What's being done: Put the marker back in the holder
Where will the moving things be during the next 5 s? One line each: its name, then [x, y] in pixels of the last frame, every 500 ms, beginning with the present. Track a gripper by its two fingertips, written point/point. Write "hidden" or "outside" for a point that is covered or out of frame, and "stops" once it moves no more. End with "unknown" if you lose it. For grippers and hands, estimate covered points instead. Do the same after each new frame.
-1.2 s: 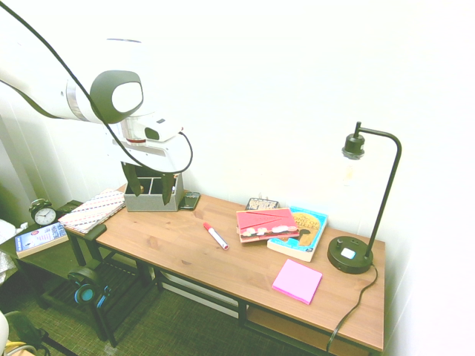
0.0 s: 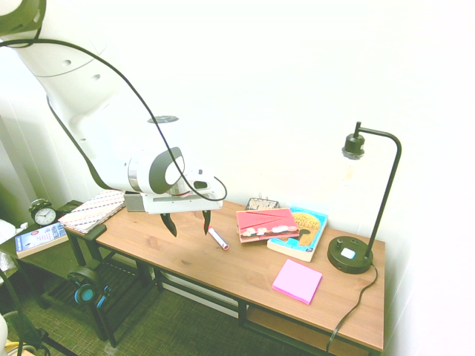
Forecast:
marker with red cap: [216, 236] [216, 236] [216, 236] [216, 236] [216, 236] [216, 236] [188, 206] [154, 179] [144, 176] [147, 181] [152, 188]
gripper: [204, 230]/[176, 232] [217, 231]/[190, 236] [225, 235]/[199, 240] [230, 234]/[205, 238] [226, 236]/[210, 238] [221, 237]/[214, 238] [192, 201]/[189, 201] [154, 174]/[152, 173] [142, 172]/[141, 171] [147, 180]/[146, 178] [153, 185]/[152, 183]

